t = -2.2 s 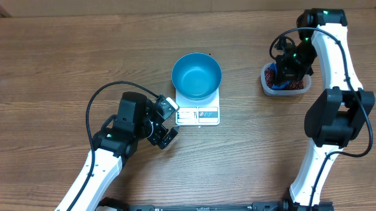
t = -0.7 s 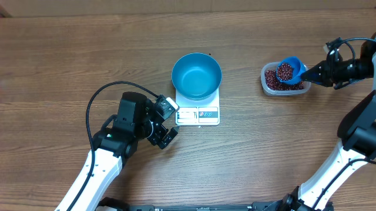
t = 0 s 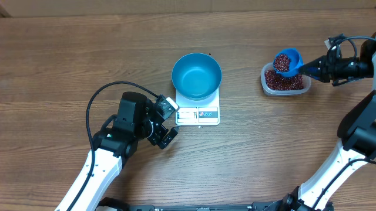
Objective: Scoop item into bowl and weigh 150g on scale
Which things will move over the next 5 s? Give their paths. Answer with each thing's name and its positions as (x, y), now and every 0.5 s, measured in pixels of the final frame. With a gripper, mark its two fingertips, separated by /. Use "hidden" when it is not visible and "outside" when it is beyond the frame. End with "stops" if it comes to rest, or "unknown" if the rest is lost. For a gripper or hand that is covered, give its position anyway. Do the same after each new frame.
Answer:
blue scoop: (290, 63) (266, 56) (241, 55) (218, 64) (206, 72) (201, 76) (199, 76) hidden hidden hidden hidden
robot's right gripper: (299, 71)/(299, 71) (277, 64)/(277, 64) (250, 63)/(250, 63) (229, 71)/(229, 71) (218, 77)/(218, 77) (208, 80)/(208, 80) (204, 77)/(204, 77) (204, 69)/(204, 69) (200, 70)/(200, 70) (199, 71)/(199, 71) (226, 53)/(226, 53)

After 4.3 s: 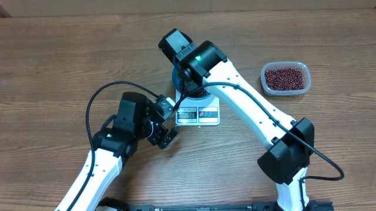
blue scoop: hidden hidden hidden (295, 66) (295, 77) (292, 79) (287, 79) (282, 78) (285, 77) (290, 76) (292, 73)
robot's right gripper: (200, 70)/(200, 70) (201, 66)/(201, 66) (282, 48)/(282, 48) (294, 74)/(294, 74) (298, 75)/(298, 75) (294, 78)/(294, 78) (288, 83)/(288, 83) (281, 84)/(281, 84) (275, 84)/(275, 84) (288, 81)/(288, 81) (298, 80)/(298, 80)

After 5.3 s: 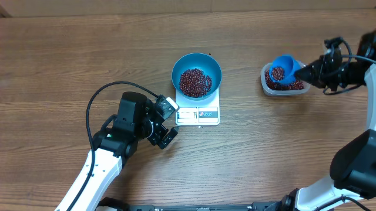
blue scoop: (287, 70) (244, 63) (212, 66) hidden (206, 46) hidden (308, 42) (301, 67) (295, 78) (284, 79) (280, 79)
robot's right gripper: (294, 74)/(294, 74) (254, 68)/(254, 68) (221, 72)/(221, 72) (208, 65)/(208, 65) (209, 63)/(209, 63) (237, 54)/(237, 54) (311, 53)/(311, 53) (303, 70)/(303, 70) (296, 80)/(296, 80) (281, 85)/(281, 85) (277, 85)/(277, 85)

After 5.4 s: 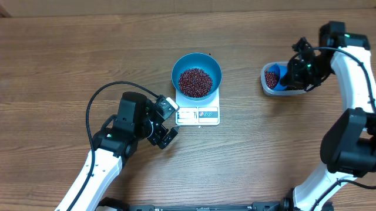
blue scoop: (281, 77) (286, 75) (290, 72) (271, 64) (236, 62) (216, 64) (208, 62) hidden hidden (257, 41) (310, 54)
robot's right gripper: (283, 83)/(283, 83) (296, 80)/(296, 80) (296, 81)/(296, 81) (287, 71)/(287, 71) (245, 69)/(245, 69) (219, 75)/(219, 75) (212, 67)/(212, 67) (209, 63)/(209, 63) (203, 67)/(203, 67) (266, 48)/(266, 48) (311, 63)/(311, 63)

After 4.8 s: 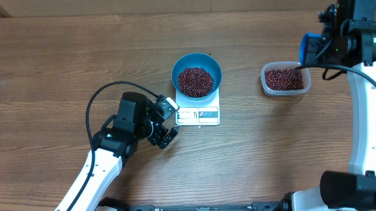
blue scoop: (311, 49) (309, 65) (303, 71) (298, 76) (297, 77) (291, 78) (277, 79) (278, 79) (288, 76) (292, 73) (296, 70)
robot's right gripper: (311, 57)/(311, 57) (310, 68)/(310, 68) (305, 72)/(305, 72) (300, 74)/(300, 74) (294, 79)/(294, 79) (293, 82)/(293, 82) (277, 89)/(277, 89) (274, 89)/(274, 89) (291, 86)/(291, 86) (295, 83)/(295, 83) (302, 78)/(302, 78)

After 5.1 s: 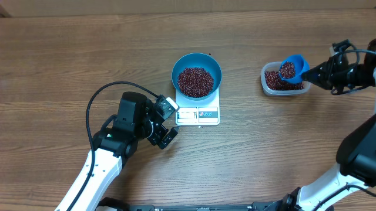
blue scoop: (296, 70) (261, 63) (228, 60) (207, 70) (204, 72) (209, 66) (206, 64) (205, 64) (205, 63) (204, 62) (204, 60)
robot's right gripper: (303, 76)/(303, 76) (270, 66)/(270, 66) (238, 65)/(238, 65) (215, 72)/(215, 72) (210, 70)/(210, 70) (213, 63)/(213, 63) (208, 65)/(208, 65) (208, 65)/(208, 65) (209, 65)/(209, 65) (208, 62)/(208, 62) (206, 63)/(206, 63)

